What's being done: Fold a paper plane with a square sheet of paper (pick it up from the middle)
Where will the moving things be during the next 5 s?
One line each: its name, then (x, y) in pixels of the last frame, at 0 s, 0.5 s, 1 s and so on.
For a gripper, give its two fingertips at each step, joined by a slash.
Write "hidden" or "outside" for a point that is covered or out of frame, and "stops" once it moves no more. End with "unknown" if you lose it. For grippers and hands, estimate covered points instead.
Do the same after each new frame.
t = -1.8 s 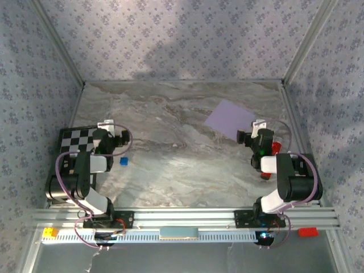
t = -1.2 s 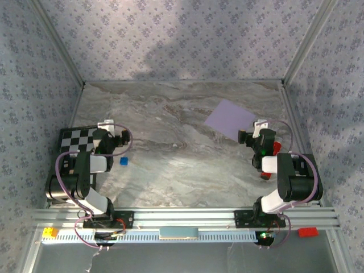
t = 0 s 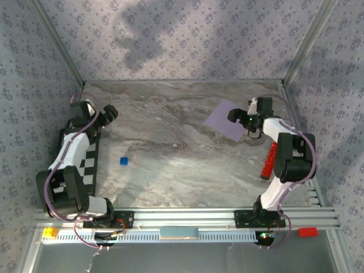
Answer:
purple square paper sheet: (230, 120) (230, 120) (200, 135) (185, 150) (176, 159) (176, 159) (176, 159) (176, 159) (176, 159) (177, 159) (186, 155)
robot's left gripper: (100, 123)/(114, 112) (115, 133)/(127, 121) (122, 141)/(135, 130) (133, 149)/(146, 140) (151, 147)/(164, 144) (168, 149)/(184, 149) (167, 154)/(184, 155) (167, 157)/(185, 158) (168, 158)/(185, 158) (169, 158)/(185, 158) (175, 154)/(182, 155)
robot's right gripper: (229, 116)/(243, 123) (219, 124)/(233, 131) (195, 146)/(209, 146) (171, 171)/(185, 167) (194, 150)/(213, 152) (207, 153)/(224, 160) (205, 156)/(222, 162) (203, 158)/(221, 164) (203, 158)/(220, 164) (204, 158)/(221, 164) (208, 155)/(225, 162)

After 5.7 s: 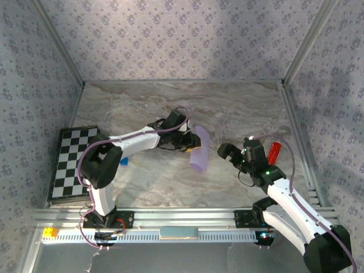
purple square paper sheet: (198, 149) (199, 156) (197, 158) (194, 159) stops
robot's left gripper: (195, 148)/(200, 146) (195, 156)/(200, 153) (186, 158)/(196, 155) (184, 158)/(193, 157) stops
robot's right gripper: (220, 149)/(234, 159) (215, 150)/(228, 159) (213, 152)/(226, 161) (209, 156)/(222, 164) (207, 157)/(220, 164) (207, 157)/(220, 165) (207, 157)/(220, 165) (207, 158)/(220, 165) (209, 159)/(218, 164) (207, 158)/(209, 159) (203, 157)/(204, 158)

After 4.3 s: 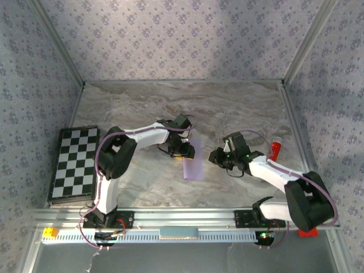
robot's left gripper: (182, 158)/(191, 159) (182, 158)/(191, 159) (182, 158)/(191, 159) (182, 158)/(191, 159) (179, 154)/(189, 154) (189, 149)/(189, 149) (189, 156)/(189, 156) (185, 160)/(185, 160) (188, 158)/(188, 158) (186, 166)/(186, 166) (188, 164)/(188, 164)
robot's right gripper: (209, 159)/(211, 160) (204, 157)/(205, 158) (200, 157)/(201, 157) stops

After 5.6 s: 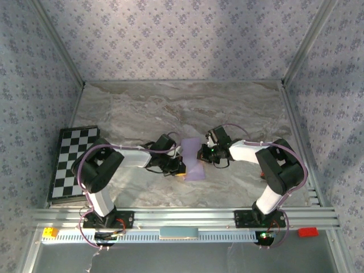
robot's left gripper: (186, 173)/(186, 173) (187, 171)/(188, 171) (188, 178)/(188, 178) (185, 182)/(186, 182) (188, 158)/(188, 158) (185, 159)/(185, 159) (184, 159)/(185, 159) (185, 150)/(185, 150) (184, 153)/(184, 152) (185, 148)/(185, 148) (183, 147)/(183, 147)

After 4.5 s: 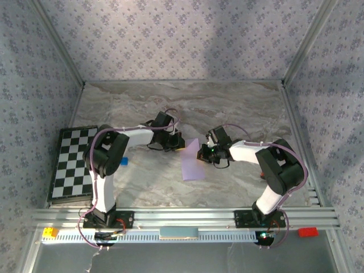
robot's left gripper: (185, 148)/(185, 148) (183, 147)/(183, 147) (182, 144)/(182, 144) (183, 141)/(183, 141) (182, 138)/(183, 138) (178, 135)/(179, 135) (186, 140)/(187, 139) (183, 142)/(184, 141) (184, 137)/(186, 136) (187, 165)/(189, 164) (184, 171)/(185, 171)

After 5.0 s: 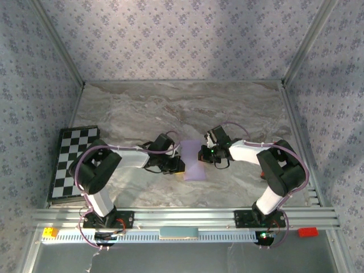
robot's left gripper: (184, 171)/(185, 171) (192, 169)/(193, 169) (189, 180)/(190, 179) (186, 175)/(188, 175) (190, 152)/(192, 151) stops
robot's right gripper: (200, 159)/(200, 159) (200, 159)/(200, 159) (199, 159)/(200, 159) (199, 159)/(199, 159) (200, 161)/(200, 161) (203, 163)/(207, 164) (203, 172)/(210, 175) (200, 173)/(206, 177) (198, 168)/(203, 172) (199, 165)/(202, 168) (200, 164)/(201, 165)

